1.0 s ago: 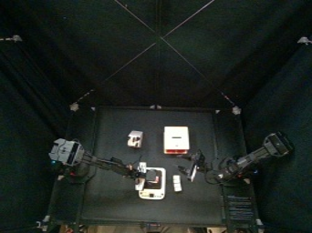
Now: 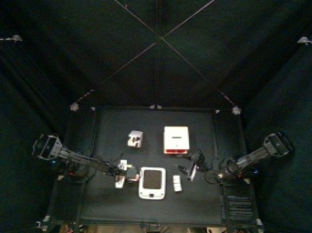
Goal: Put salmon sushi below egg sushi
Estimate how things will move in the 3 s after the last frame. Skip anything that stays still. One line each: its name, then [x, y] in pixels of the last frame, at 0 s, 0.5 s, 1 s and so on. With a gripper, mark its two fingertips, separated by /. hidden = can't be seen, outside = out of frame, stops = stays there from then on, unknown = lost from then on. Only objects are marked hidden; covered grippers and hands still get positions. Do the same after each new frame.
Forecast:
salmon sushi: [134, 178] [127, 179] [126, 180] stops
robot's left gripper: [134, 174]/[132, 183] [128, 174]/[126, 183] [126, 176]/[124, 185] stops

